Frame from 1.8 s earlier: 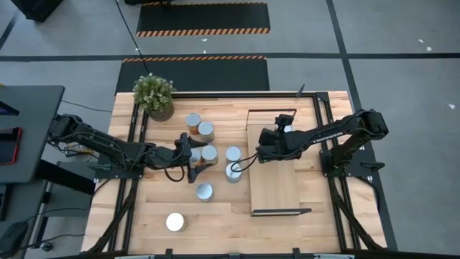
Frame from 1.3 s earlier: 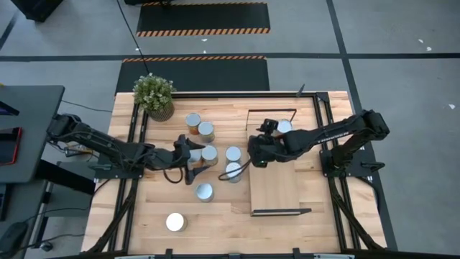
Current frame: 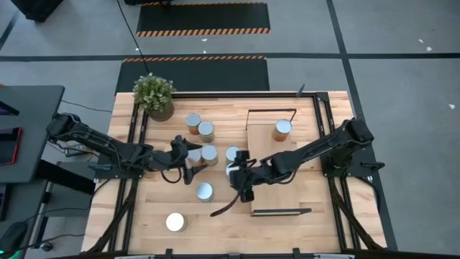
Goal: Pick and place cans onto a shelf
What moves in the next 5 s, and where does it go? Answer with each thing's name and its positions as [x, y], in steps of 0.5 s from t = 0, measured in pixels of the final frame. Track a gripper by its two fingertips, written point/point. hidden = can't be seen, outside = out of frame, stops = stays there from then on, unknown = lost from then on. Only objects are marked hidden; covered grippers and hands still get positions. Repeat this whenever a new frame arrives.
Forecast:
green-label can: [234, 157] hidden hidden [234, 157] [235, 155] [240, 149] [244, 143] [251, 138] [259, 135] stops
robot's right gripper: [231, 185]/[229, 167] [228, 179]/[226, 159] [225, 166]/[227, 147] [225, 158]/[228, 140] [229, 159]/[233, 142] [230, 158]/[234, 144] [230, 148]/[234, 134] [246, 137]/[252, 123] [252, 137]/[260, 124] stops

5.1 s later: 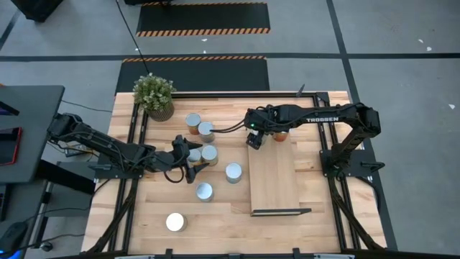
robot's right gripper: [251, 135]/[259, 121] [255, 132]/[264, 118] [252, 133]/[261, 117] [252, 138]/[260, 122] [241, 153]/[246, 136] [240, 152]/[246, 135] [237, 169]/[242, 151] [239, 176]/[242, 158] [239, 176]/[242, 158] [238, 183]/[238, 165] [237, 181]/[238, 162]

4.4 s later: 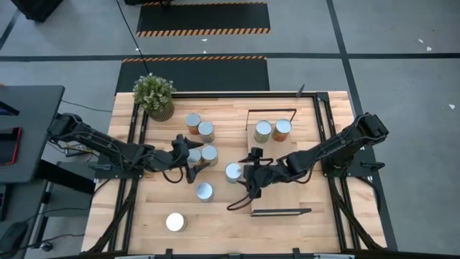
pale-label can: [234, 173] [234, 173] [234, 173] [234, 173] [234, 173] [234, 173] [234, 173] [233, 173] [234, 171] [247, 163] [268, 153]
robot's left gripper: [204, 145]/[210, 163] [201, 150]/[206, 168] [201, 140]/[208, 158] [203, 142]/[209, 161] [203, 140]/[209, 160] [203, 136]/[210, 155] [204, 134]/[211, 153] [204, 133]/[211, 152] [206, 137]/[212, 157] stops
robot's right gripper: [238, 181]/[239, 162] [238, 183]/[238, 164] [233, 172]/[234, 154] [231, 171]/[233, 153] [231, 178]/[231, 159] [228, 178]/[228, 158] [230, 180]/[231, 161] [233, 180]/[234, 162] [232, 179]/[232, 162] [243, 171]/[244, 154] [270, 159]/[275, 144]

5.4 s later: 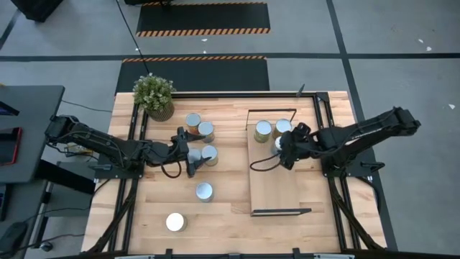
robot's left gripper: [206, 137]/[211, 157] [206, 138]/[211, 157] [206, 138]/[211, 157] [206, 138]/[211, 157] [205, 135]/[212, 153] [202, 139]/[207, 158] [193, 137]/[200, 154] [192, 122]/[200, 137] [195, 114]/[202, 129] [192, 111]/[197, 126] [185, 111]/[188, 127]
robot's right gripper: [278, 151]/[286, 136] [281, 153]/[289, 138] [285, 151]/[294, 135] [286, 150]/[295, 134] [274, 155]/[283, 139] [250, 165]/[254, 145] [233, 172]/[233, 152] [244, 163]/[245, 143] [254, 167]/[256, 147] [256, 170]/[257, 150] [253, 171]/[254, 151]

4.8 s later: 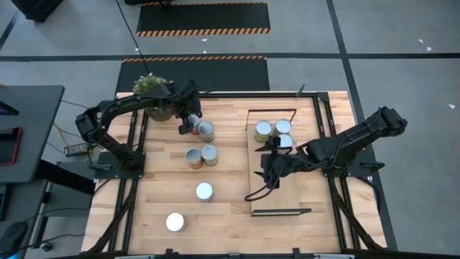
orange-label can: [193, 124] [193, 124] [193, 124] [194, 124] [196, 123] [198, 122] [201, 121] [204, 116] [208, 110] [215, 110] [233, 133]
robot's left gripper: [190, 112]/[192, 128] [182, 111]/[185, 127] [186, 115]/[188, 130] [190, 115]/[191, 129] [190, 115]/[192, 129] [191, 113]/[193, 129] [197, 112]/[199, 128] [196, 111]/[200, 125] [196, 104]/[200, 117] [213, 95]/[218, 108] [231, 123]/[234, 138]
robot's right gripper: [254, 172]/[255, 151] [253, 172]/[254, 151] [253, 173]/[254, 152] [253, 173]/[254, 152] [253, 173]/[254, 152] [253, 173]/[254, 152] [253, 173]/[254, 152] [253, 173]/[254, 152] [254, 173]/[254, 152] [256, 166]/[258, 146] [265, 159]/[268, 139]

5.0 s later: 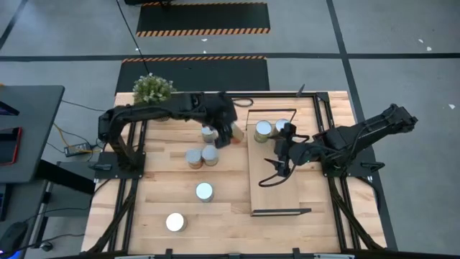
orange-label can: [233, 133] [256, 156] [257, 157] [257, 155] [259, 154] stops
robot's left gripper: [231, 123]/[234, 138] [253, 145]/[256, 159] [257, 147]/[258, 162] [259, 148]/[257, 164] [264, 146]/[261, 163] [265, 146]/[262, 163] [267, 145]/[264, 162] stops
robot's right gripper: [265, 159]/[268, 139] [271, 165]/[274, 145] [274, 169]/[276, 149] [274, 170]/[277, 150] stops

